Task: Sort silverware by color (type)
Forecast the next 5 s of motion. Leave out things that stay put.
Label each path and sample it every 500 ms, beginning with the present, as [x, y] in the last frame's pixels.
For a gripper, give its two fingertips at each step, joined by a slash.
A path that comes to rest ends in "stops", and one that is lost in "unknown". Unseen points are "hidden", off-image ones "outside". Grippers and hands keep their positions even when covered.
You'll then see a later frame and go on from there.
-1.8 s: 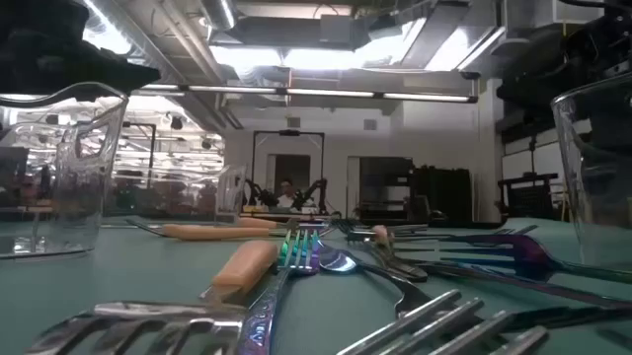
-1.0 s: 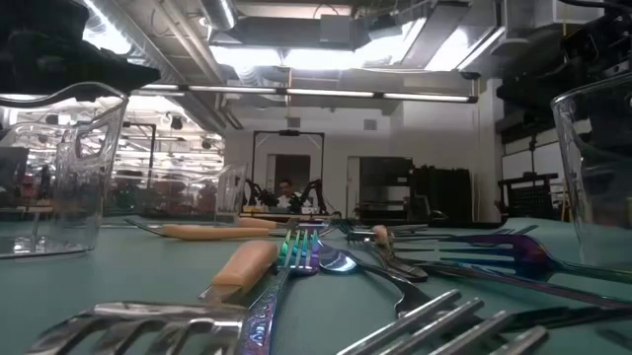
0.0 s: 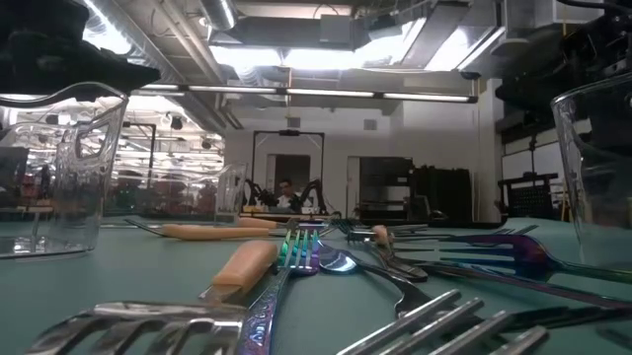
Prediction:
robot's right gripper: [499, 93]/[497, 94] [498, 85]/[492, 91] [502, 65]/[485, 90] [499, 37]/[484, 63] [461, 47]/[457, 66] [426, 81]/[425, 94] [419, 154]/[416, 158] [427, 204]/[422, 201] [441, 239]/[432, 233] [444, 244]/[437, 241] [443, 244]/[440, 243]

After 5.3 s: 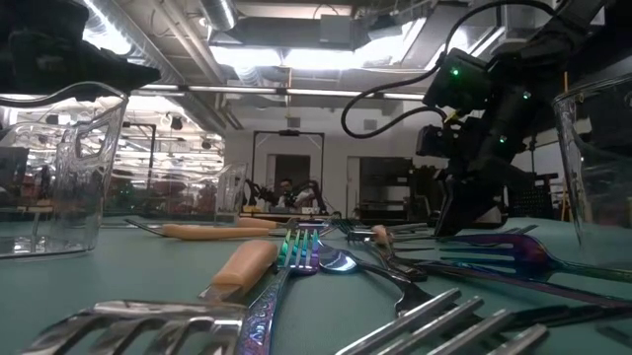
dark iridescent fork: [457, 235] [457, 235] [444, 211] [428, 138] [451, 60] hidden hidden hidden hidden hidden hidden
robot's right gripper: [442, 244]/[441, 244] [441, 243]/[441, 243] [436, 214]/[436, 214] [416, 138]/[416, 138] [460, 57]/[460, 57] outside outside outside outside outside outside

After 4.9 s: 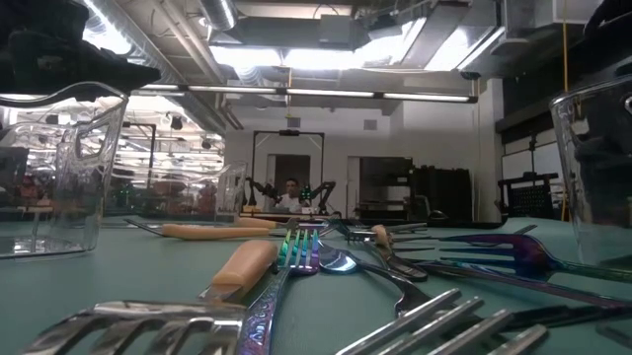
robot's left gripper: [158, 73]/[158, 73] [158, 73]/[158, 73] [158, 63]/[158, 63] outside outside outside outside [310, 16]/[312, 5] [326, 79]/[328, 70] [331, 123]/[330, 117] [322, 168]/[320, 164]

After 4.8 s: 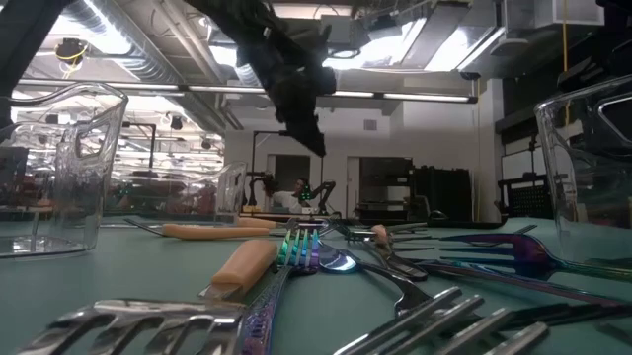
wooden-handled fork: [276, 225] [276, 225] [276, 225] [276, 225] [276, 225] [276, 225] [269, 222] [295, 191] [299, 140] [293, 68] hidden
clear plastic bin: [163, 193] [163, 193] [163, 193] [163, 193] [163, 193] [163, 193] [138, 189] stops
robot's left gripper: [324, 155]/[323, 150] [309, 184]/[303, 182] [304, 194]/[295, 194] [293, 218]/[284, 219] [292, 234]/[282, 236] [290, 234]/[286, 235] [297, 227]/[296, 227] [322, 192]/[322, 192] [325, 140]/[325, 140] [334, 66]/[334, 66] [270, 0]/[270, 0]

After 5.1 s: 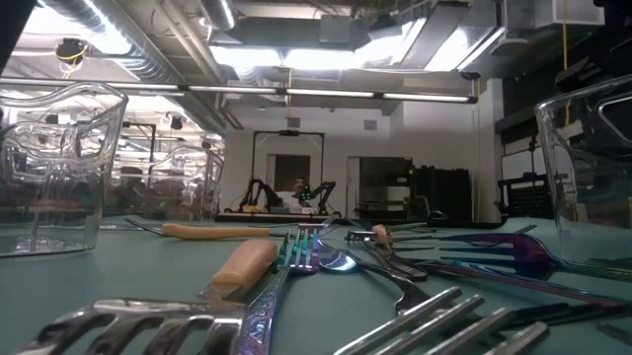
robot's left gripper: outside outside outside outside outside outside outside outside [6, 101]/outside [139, 40]/[124, 18] [197, 51]/[192, 37]
robot's right gripper: outside outside outside outside outside outside outside outside outside outside/[616, 107] outside

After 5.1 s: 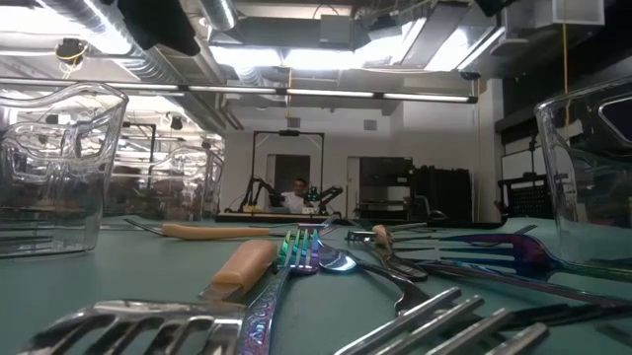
slim metal fork: [462, 238] [462, 238] [462, 238] [462, 238] [462, 238] [462, 238] [454, 237] [445, 222] [432, 174] [417, 132] hidden
wooden-handled fork: [391, 251] [391, 251] [391, 251] [391, 251] [391, 251] [391, 251] [401, 247] stops
robot's right gripper: outside [411, 82]/[410, 88] [419, 181]/[417, 185] [434, 224]/[431, 223] [441, 249]/[438, 248] [441, 250]/[440, 249] [437, 250]/[437, 250] [433, 230]/[433, 230] [434, 182]/[434, 182] [415, 110]/[415, 110] [436, 59]/[435, 59]

